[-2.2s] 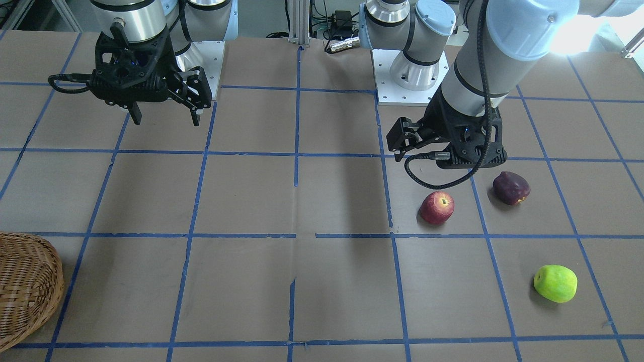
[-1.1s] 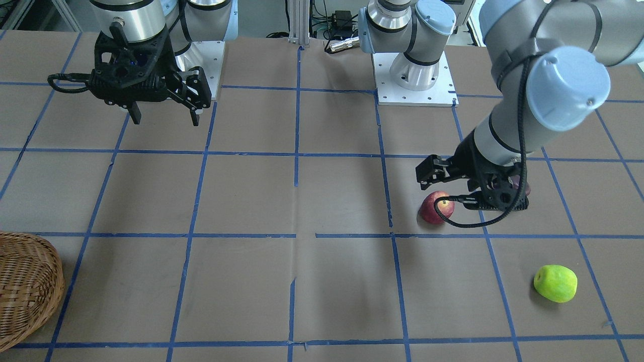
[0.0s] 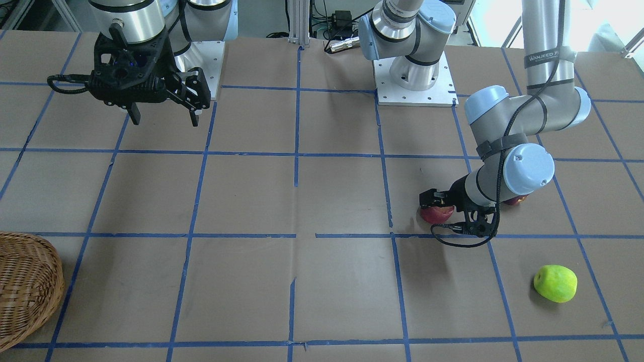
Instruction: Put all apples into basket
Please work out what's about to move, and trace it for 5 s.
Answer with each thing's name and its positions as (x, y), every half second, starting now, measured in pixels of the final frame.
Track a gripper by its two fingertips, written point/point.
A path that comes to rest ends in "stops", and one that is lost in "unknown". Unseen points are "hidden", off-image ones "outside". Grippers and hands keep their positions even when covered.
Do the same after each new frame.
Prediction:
red apple: (437, 208) (390, 205) (343, 201) (303, 200) (288, 209) stops
robot's left gripper: (455, 208)/(423, 205) (453, 203)/(426, 202) (399, 200)/(371, 198) (313, 191)/(285, 188) (306, 198)/(274, 194) (327, 199)/(290, 195) (456, 194)/(417, 193) (544, 175)/(510, 172) (535, 182)/(506, 180) (520, 199)/(494, 197) (524, 197)/(500, 195)
robot's right gripper: (194, 124)/(140, 121) (194, 124)/(140, 121) (193, 123)/(140, 121) (193, 123)/(140, 121) (193, 123)/(140, 121) (193, 124)/(140, 121) (194, 123)/(140, 121) (218, 123)/(167, 123) (261, 160)/(215, 163) (297, 195)/(257, 199) (303, 201)/(266, 205)

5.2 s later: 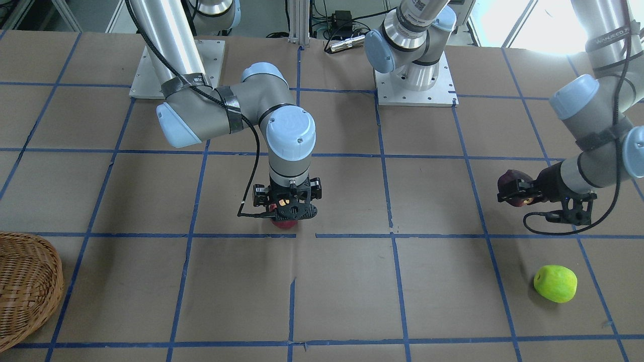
red apple: (285, 210) (282, 213) (249, 219) (150, 230) (51, 242) (27, 262) (24, 284) (21, 300) stops
dark purple apple: (515, 188) (458, 190) (420, 192) hidden hidden hidden hidden (283, 204) (286, 203) (289, 201) (292, 200)
robot's left gripper: (523, 201)/(497, 198) (464, 207)/(435, 206) (421, 203)/(391, 203) (362, 202)/(331, 204) (308, 205)/(278, 205) (307, 212)/(272, 211) (386, 225)/(345, 219) (516, 244)/(472, 229) (575, 267)/(532, 244) (595, 287)/(554, 263) (583, 289)/(546, 266)
robot's right gripper: (303, 203)/(267, 207) (301, 207)/(268, 211) (286, 210)/(255, 213) (185, 222)/(148, 220) (70, 233)/(31, 234) (31, 259)/outside (27, 265)/outside (46, 254)/outside (175, 230)/(128, 233) (269, 209)/(229, 213) (297, 207)/(262, 213)

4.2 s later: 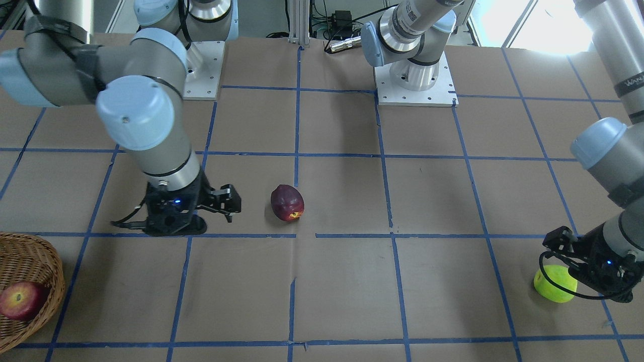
dark purple apple: (287, 202) (290, 201) (294, 200) (298, 198) (299, 196) (250, 207) (189, 222) (110, 242) (0, 274) (0, 279) hidden
green apple: (555, 283) (555, 283) (555, 283) (555, 283) (521, 251) (454, 233) (380, 220) (313, 209) (276, 207) stops
robot's left gripper: (591, 279)/(548, 255) (591, 287)/(552, 264) (575, 291)/(539, 269) (564, 287)/(536, 273) (533, 257)/(506, 245) (485, 228)/(459, 220) (407, 210)/(380, 205) (318, 209)/(290, 208) (292, 211)/(264, 210) (327, 225)/(289, 224) (418, 215)/(378, 206)
robot's right gripper: (226, 219)/(181, 221) (284, 207)/(246, 211) (301, 206)/(266, 212) (313, 199)/(279, 206) (317, 196)/(284, 203) (313, 198)/(285, 204) (272, 212)/(240, 215) (126, 243)/(88, 246) outside outside (15, 264)/outside

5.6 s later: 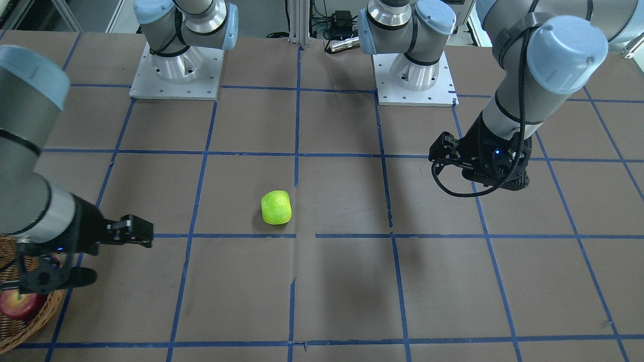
green apple: (276, 207) (276, 207) (276, 207) (275, 208) (274, 209) (181, 226) (75, 245) (51, 255) (27, 264) (4, 274) (3, 278)
robot's left gripper: (481, 184)/(437, 173) (477, 171)/(429, 163) (484, 158)/(435, 151) (484, 153)/(434, 147) (482, 157)/(433, 151) (482, 158)/(433, 152) (484, 156)/(434, 149) (483, 150)/(433, 143) (479, 149)/(430, 143) stops
robot's right gripper: (142, 242)/(92, 249) (255, 223)/(210, 220) (286, 215)/(247, 214) (293, 209)/(257, 210) (289, 208)/(255, 209) (248, 226)/(218, 226) (92, 244)/(55, 243) outside outside outside (87, 171)/(31, 181)

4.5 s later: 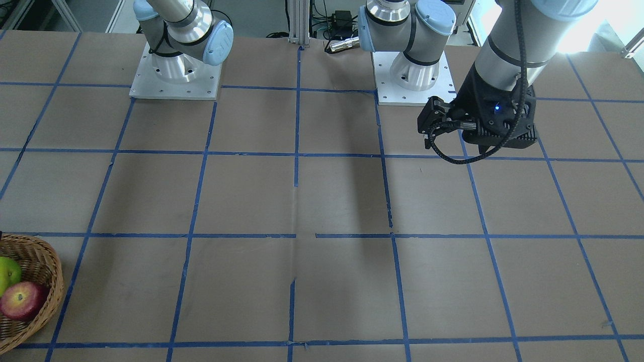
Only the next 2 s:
robot's right gripper: outside (84, 172)/(28, 183) (207, 126)/(153, 130) (224, 107)/(170, 109) (195, 106)/(137, 106)

